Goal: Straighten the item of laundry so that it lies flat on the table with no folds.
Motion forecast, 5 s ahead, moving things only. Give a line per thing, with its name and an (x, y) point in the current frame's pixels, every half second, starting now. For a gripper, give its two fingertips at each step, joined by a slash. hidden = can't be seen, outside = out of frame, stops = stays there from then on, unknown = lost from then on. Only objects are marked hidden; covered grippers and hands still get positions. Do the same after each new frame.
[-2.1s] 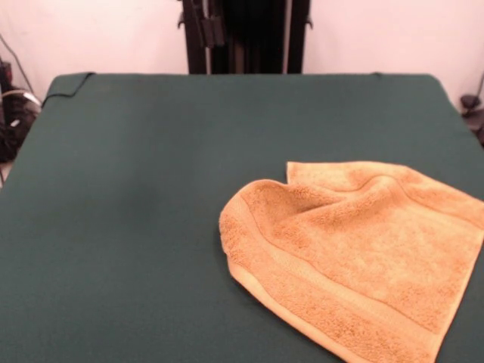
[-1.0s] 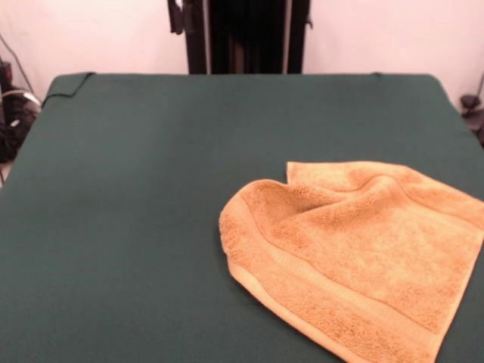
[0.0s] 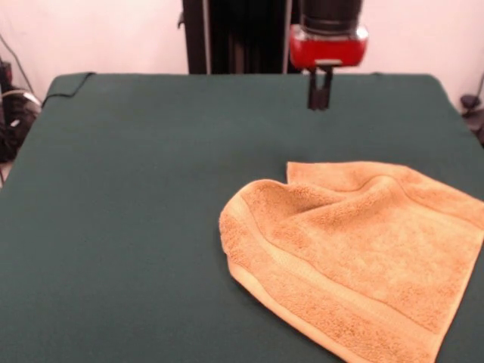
red gripper with black fingers: (313, 109)/(324, 109) (311, 118)/(320, 119) (300, 125)/(309, 128) (302, 135)/(310, 138) (292, 142)/(301, 145) (290, 159)/(300, 162) (306, 184)/(315, 187) (319, 190)/(330, 193) (343, 180)/(353, 182) (352, 172)/(362, 175) (340, 137)/(352, 140)

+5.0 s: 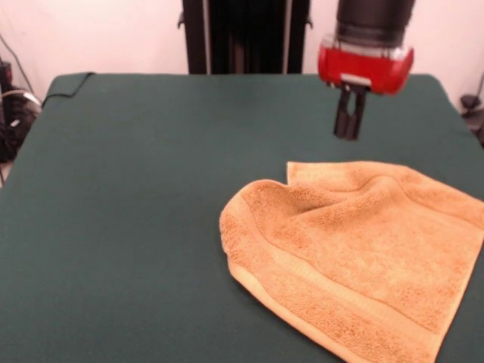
red gripper with black fingers: (340, 137)/(352, 140) (313, 87)/(326, 90) (305, 64)/(317, 66) (296, 69)/(307, 71) (295, 85)/(305, 88) (304, 100)/(323, 105) (306, 99)/(344, 110) (316, 140)/(351, 152) (313, 172)/(347, 185) (323, 181)/(358, 195) (350, 187)/(387, 203)

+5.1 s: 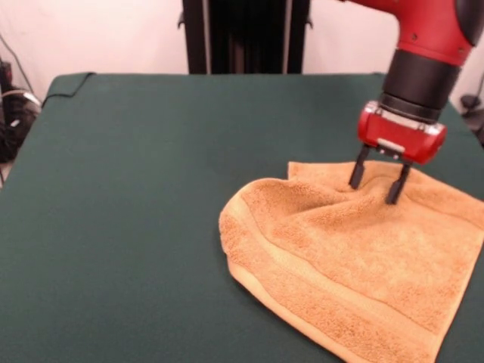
orange towel: (359, 251) (358, 250) (355, 249) (360, 250) (372, 252) (387, 259) (410, 267) stops
red gripper with black fingers: (353, 188)/(390, 203) (355, 176)/(388, 193) (348, 181)/(380, 200) (369, 207)/(398, 229) (392, 224)/(415, 245) (422, 231)/(436, 254) outside (421, 170)/(401, 191) (344, 118)/(329, 141) (329, 120)/(330, 143) (345, 143)/(359, 163)

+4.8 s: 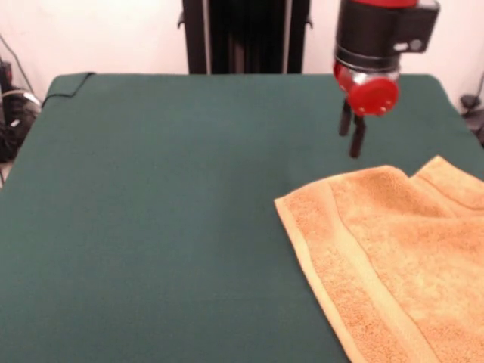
red gripper with black fingers: (343, 135)/(354, 157) (348, 155)/(367, 174) (339, 160)/(359, 180) (334, 161)/(352, 181) (329, 150)/(337, 172) (325, 141)/(329, 166) (330, 161)/(333, 186) (331, 193)/(332, 220) (319, 203)/(315, 229) (318, 176)/(314, 201) (300, 138)/(295, 161)

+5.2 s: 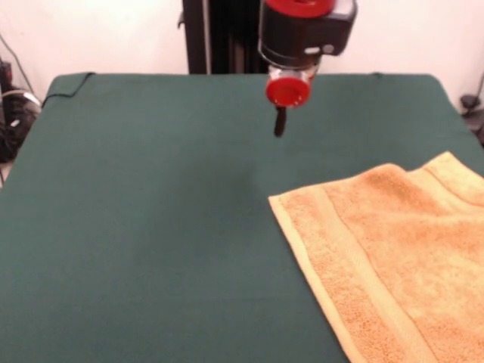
red gripper with black fingers: (283, 113)/(278, 136) (300, 166)/(324, 184) (304, 164)/(324, 184) (302, 167)/(321, 186) (294, 152)/(305, 175) (287, 142)/(292, 168) (299, 161)/(305, 187) (319, 202)/(325, 230) (312, 230)/(312, 263) (309, 238)/(308, 271) (307, 226)/(302, 258)

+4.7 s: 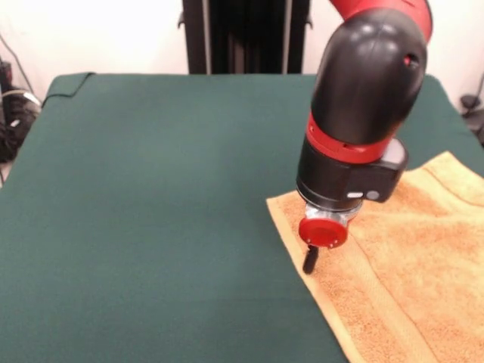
red gripper with black fingers: (309, 239)/(307, 273) (306, 217)/(299, 247) (271, 155)/(262, 180) (262, 140)/(256, 163) (278, 145)/(278, 172) (293, 159)/(296, 187) (315, 191)/(320, 221) (324, 221)/(327, 254) (320, 228)/(325, 262) (319, 228)/(324, 262) (302, 209)/(306, 241)

